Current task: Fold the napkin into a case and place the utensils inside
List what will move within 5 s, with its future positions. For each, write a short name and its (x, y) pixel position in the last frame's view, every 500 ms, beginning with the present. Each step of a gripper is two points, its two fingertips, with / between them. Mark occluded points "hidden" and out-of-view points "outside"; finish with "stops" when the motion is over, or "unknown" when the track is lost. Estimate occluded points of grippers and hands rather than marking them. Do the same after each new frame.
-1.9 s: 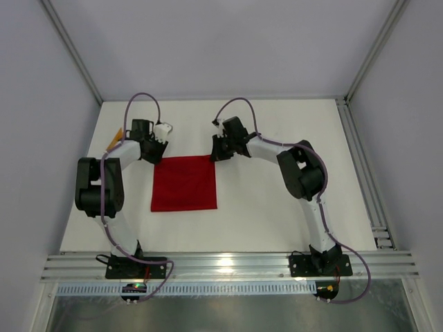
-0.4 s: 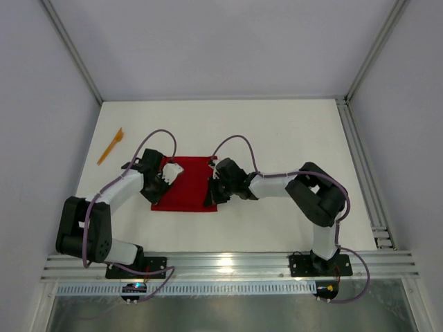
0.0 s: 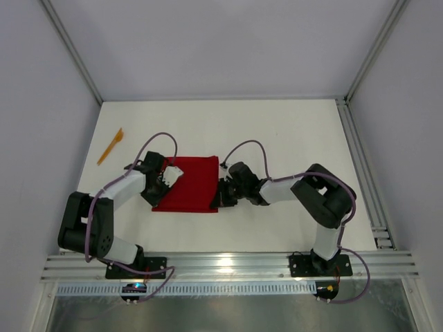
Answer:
red cloth napkin: (186, 185) (186, 185) (188, 184) (189, 183) (189, 184) (190, 184) (191, 185) (193, 189) (196, 194) (199, 200) (199, 200)
robot's left gripper: (153, 202)/(156, 205) (157, 192)/(161, 196) (159, 204)/(162, 208) (160, 203)/(163, 206) (161, 199)/(164, 203) (157, 205)/(160, 208) (159, 183)/(165, 189) (147, 179)/(155, 183) (151, 180)/(158, 184) (166, 169)/(173, 173) (171, 172)/(176, 175)
robot's right gripper: (211, 206)/(211, 206) (207, 194)/(207, 194) (215, 168)/(215, 168) (222, 159)/(222, 159) (204, 190)/(204, 190) (211, 211)/(211, 211) (218, 209)/(226, 208) (216, 208)/(221, 208) (221, 214)/(221, 214) (226, 226)/(230, 225) (227, 226)/(231, 225)

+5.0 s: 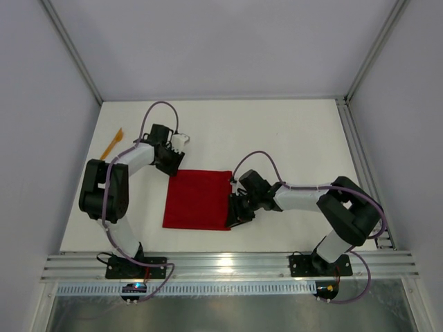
robot's left gripper: (171, 172)/(176, 175) (172, 171)/(176, 173) (172, 173)/(175, 174) (174, 174)/(174, 174) (176, 171)/(176, 171) (198, 191)/(198, 191) (213, 212)/(213, 212) (223, 221)/(223, 221) (225, 224)/(225, 224) (226, 226)/(226, 226) (229, 223)/(229, 223)
robot's right gripper: (227, 226)/(231, 225) (228, 225)/(232, 224) (228, 224)/(233, 224) (228, 224)/(233, 224) (228, 224)/(233, 224) (229, 217)/(240, 218) (241, 210)/(252, 212) stops

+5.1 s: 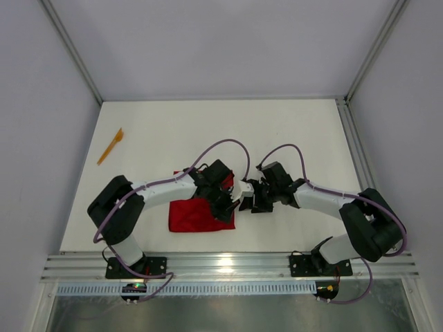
robot's left gripper: (230, 223)/(230, 223) (231, 215)/(232, 224) (178, 203)/(182, 209) (178, 215)/(181, 221) (178, 219)/(180, 225) (177, 208)/(180, 217) (169, 217)/(171, 228) (164, 217)/(165, 229) (158, 195)/(161, 203) (162, 172)/(166, 179) (156, 177)/(163, 185)
robot's right gripper: (240, 209)/(251, 211) (241, 206)/(253, 208) (231, 190)/(241, 189) (230, 177)/(232, 177) (232, 178)/(233, 178) (229, 168)/(241, 167) (225, 176)/(237, 175) (225, 176)/(234, 176) (231, 185)/(241, 184) (244, 191)/(257, 190) (235, 172)/(245, 169)

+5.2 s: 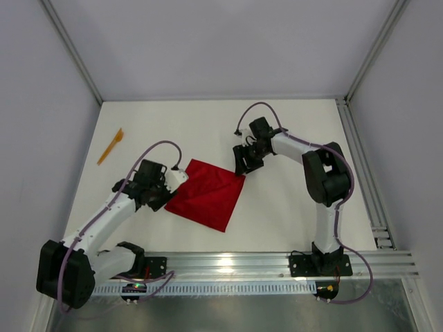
robot's left gripper: (156, 195)/(162, 203) (160, 203)/(164, 210) (164, 175)/(168, 181) (171, 168)/(175, 174) (128, 177)/(143, 184) (118, 188)/(135, 193) (121, 189)/(138, 195) (122, 190)/(139, 195) stops
robot's right gripper: (236, 176)/(246, 174) (238, 186)/(244, 185) (241, 202)/(247, 202) (250, 203)/(258, 203) (197, 190)/(205, 183) (177, 212)/(182, 204) (181, 212)/(183, 208) (180, 213)/(182, 210) (179, 214)/(182, 210) (182, 212)/(182, 211) (184, 218)/(184, 218)

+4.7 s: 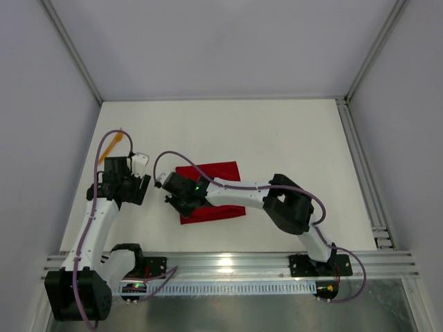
robot's left gripper: (124, 191)/(141, 197) (125, 191)/(141, 197) (130, 191)/(145, 197) (146, 187)/(156, 198) (185, 225)/(185, 244) (194, 214)/(195, 234) (193, 221)/(193, 231) (194, 225)/(194, 225) stops
robot's right gripper: (182, 213)/(182, 213) (183, 220)/(183, 220) (180, 226)/(185, 221) (201, 208)/(206, 204) (246, 202)/(251, 200) (243, 208)/(250, 207) (241, 209)/(248, 208) (242, 215)/(246, 214) (241, 215)/(247, 215) (241, 216)/(253, 218) (237, 212)/(244, 215)

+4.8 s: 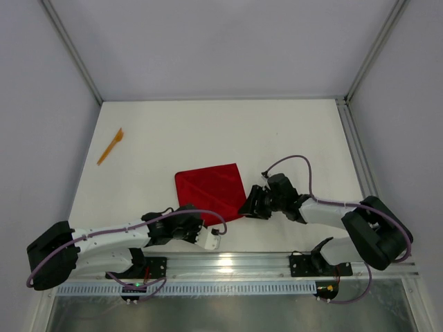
red cloth napkin: (210, 196) (210, 195) (210, 196) (211, 196) (211, 196) (212, 196) (216, 193) (220, 192) (224, 190) (232, 191) (240, 196)
robot's left gripper: (195, 226)/(195, 226) (195, 225)/(195, 225) (197, 227)/(197, 227) (190, 222)/(188, 239) (195, 224)/(194, 233) (193, 227)/(193, 227) (195, 212)/(195, 212) (191, 205)/(191, 205) (196, 202)/(196, 202) (211, 198)/(211, 198) (215, 200)/(215, 200)
robot's right gripper: (239, 213)/(246, 215) (236, 210)/(244, 213) (241, 213)/(241, 213) (242, 213)/(242, 213) (242, 212)/(242, 212) (242, 211)/(242, 211) (242, 203)/(242, 203) (245, 189)/(245, 189) (251, 180)/(251, 180) (265, 175)/(265, 175) (272, 179)/(272, 179)

